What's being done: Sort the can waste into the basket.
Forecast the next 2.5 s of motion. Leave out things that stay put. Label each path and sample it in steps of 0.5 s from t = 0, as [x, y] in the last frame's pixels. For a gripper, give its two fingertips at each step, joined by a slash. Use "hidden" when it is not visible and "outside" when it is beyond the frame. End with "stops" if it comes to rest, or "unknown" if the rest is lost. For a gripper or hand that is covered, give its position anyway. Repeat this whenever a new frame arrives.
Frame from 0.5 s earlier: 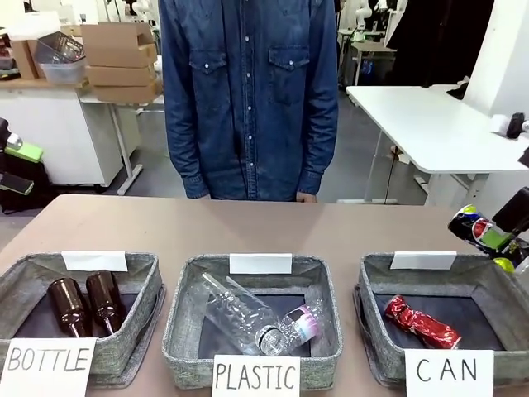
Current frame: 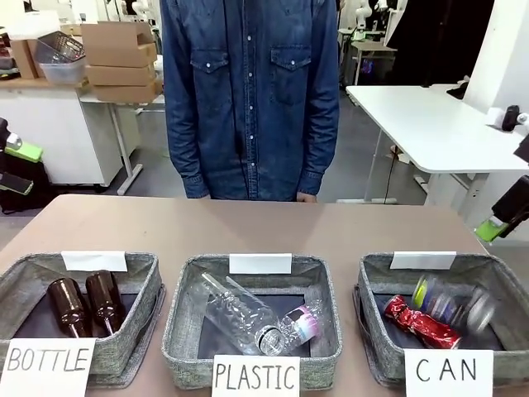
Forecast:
crushed black Pepsi can: [454, 304] [449, 307] [445, 311] stops
robot's right gripper: [497, 233]/[482, 235] [503, 230]/[483, 232] [493, 205]/[477, 182] [489, 192]/[477, 158] [491, 195]/[478, 164] [491, 195]/[478, 164]

